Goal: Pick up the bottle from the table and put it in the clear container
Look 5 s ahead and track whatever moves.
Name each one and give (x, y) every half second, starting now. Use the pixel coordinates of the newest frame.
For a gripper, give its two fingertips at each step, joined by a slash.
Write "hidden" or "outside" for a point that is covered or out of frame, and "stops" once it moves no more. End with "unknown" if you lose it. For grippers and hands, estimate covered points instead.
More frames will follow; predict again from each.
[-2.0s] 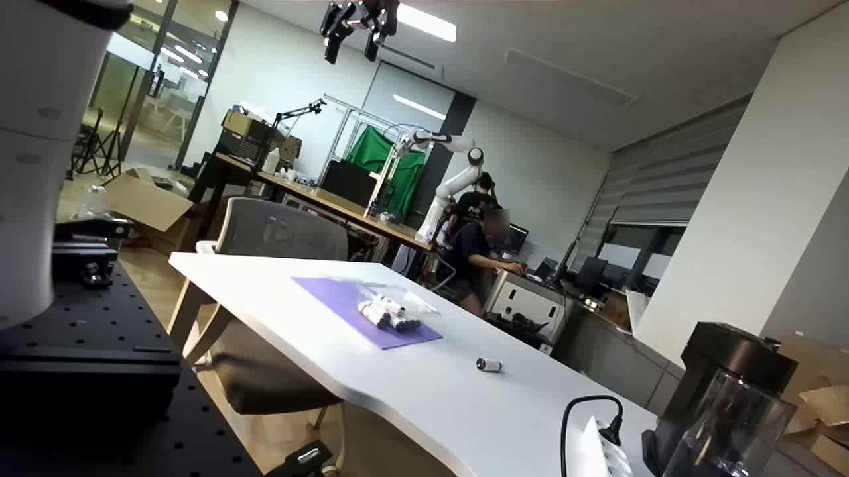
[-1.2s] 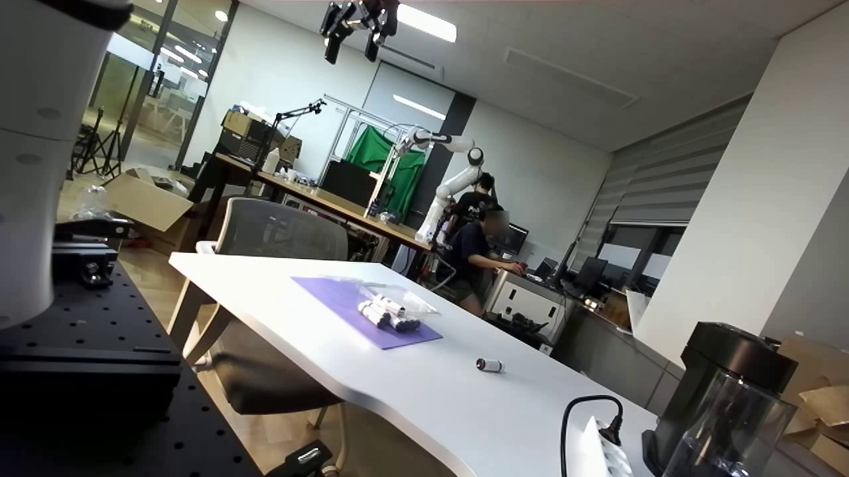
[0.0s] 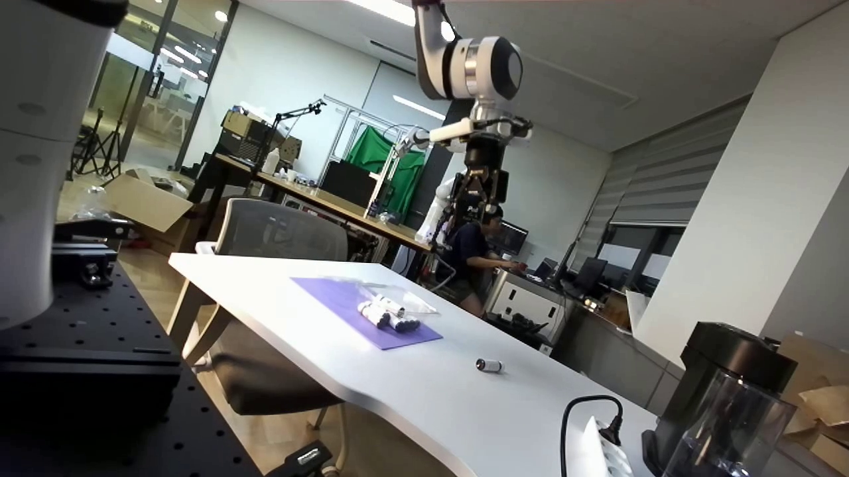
gripper: (485, 224)/(460, 221) (492, 290)/(468, 280) (492, 292)/(467, 283) (506, 318)/(479, 305) (503, 352)/(479, 335) (501, 362)/(478, 344) (492, 369)/(480, 359) (486, 350)/(486, 349) (502, 355)/(491, 347) (506, 376)/(484, 358) (489, 370)/(479, 361)

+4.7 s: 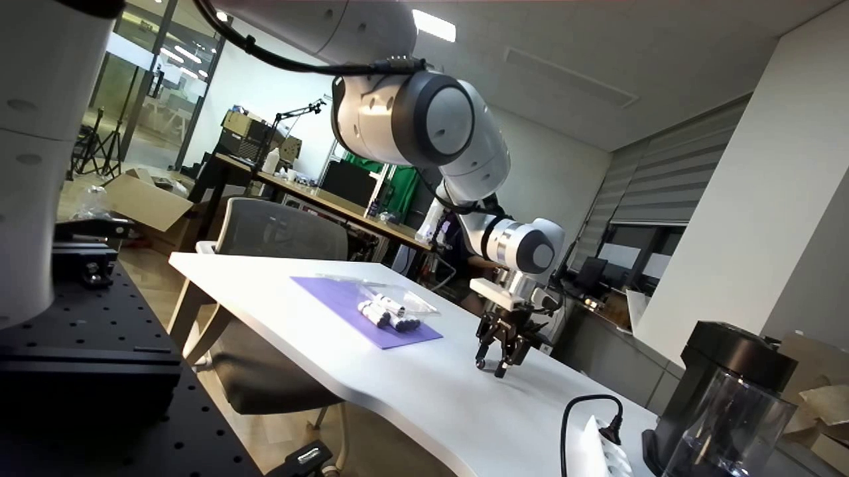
small white bottle with dark cap: (490, 366) (482, 354) (478, 333) (477, 309) (475, 285) (473, 278) (462, 279) (446, 280) (432, 280) (429, 281) (418, 284)
gripper: (500, 376)/(481, 360) (483, 365)/(476, 359) (475, 320)/(468, 315) (469, 293)/(461, 288) (474, 288)/(465, 283) (474, 289)/(465, 284) (468, 289)/(460, 286) (457, 286)/(451, 284) (442, 289)/(437, 287) (442, 289)/(436, 287) (429, 293)/(424, 291)

